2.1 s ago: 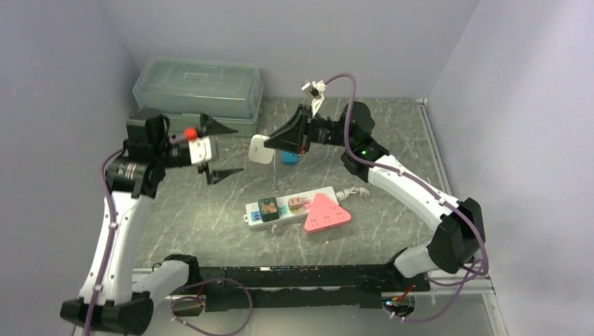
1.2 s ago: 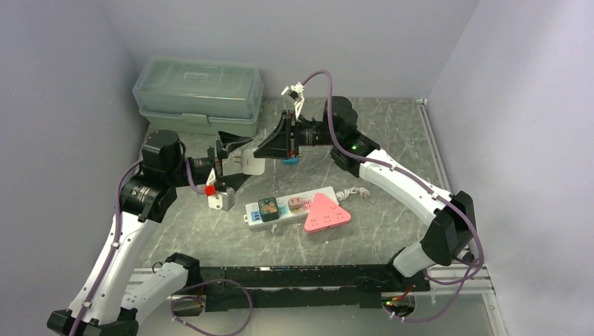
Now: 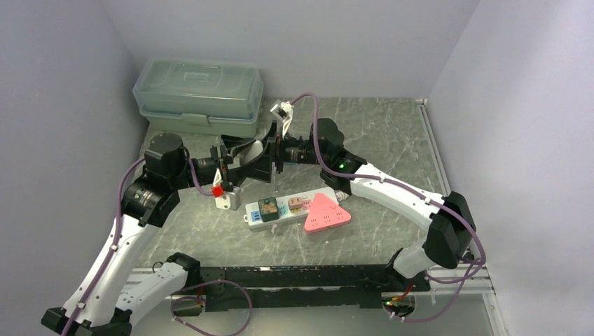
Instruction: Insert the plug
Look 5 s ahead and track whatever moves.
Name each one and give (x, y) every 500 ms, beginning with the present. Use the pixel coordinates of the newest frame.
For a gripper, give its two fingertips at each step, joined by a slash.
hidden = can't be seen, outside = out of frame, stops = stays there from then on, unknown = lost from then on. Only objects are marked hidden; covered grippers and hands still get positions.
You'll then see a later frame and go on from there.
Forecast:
white plug adapter: (251, 153) (253, 151) (252, 152) (296, 152) (343, 154) (347, 157) (345, 158) (343, 158) (342, 159) stops
robot's left gripper: (255, 141)/(256, 165) (253, 140)/(255, 164) (252, 134)/(257, 168) (257, 152)/(263, 181) (274, 173)/(280, 199) (278, 189)/(283, 213) (268, 203)/(270, 220) (258, 200)/(258, 217) (247, 195)/(247, 221) (247, 168)/(253, 195) (234, 154)/(247, 180)
robot's right gripper: (237, 170)/(244, 155) (239, 151)/(244, 144) (243, 145)/(244, 143) (296, 140)/(299, 138) (337, 149)/(341, 147) (341, 151)/(345, 150) (338, 153)/(342, 151) (330, 155)/(333, 153) (326, 159)/(329, 157) (329, 160)/(332, 158) (330, 164)/(333, 161)

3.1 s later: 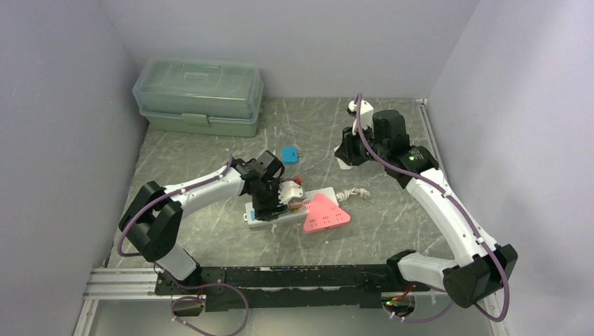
white plug adapter: (344, 158) (343, 159) (342, 159) (340, 160) (339, 161) (337, 162) (336, 163) (334, 164) (333, 164) stops
robot's left gripper: (268, 203)/(269, 219) (254, 200)/(254, 216) (248, 191)/(248, 217) (245, 165)/(252, 192) (232, 155)/(245, 180) (234, 175)/(245, 195) (240, 187)/(246, 198) stops
robot's right gripper: (337, 153)/(341, 151) (328, 156)/(332, 154) (326, 159)/(329, 158) (330, 161)/(333, 158) (329, 167)/(332, 164) (313, 199)/(314, 195) (319, 209)/(320, 205) stops

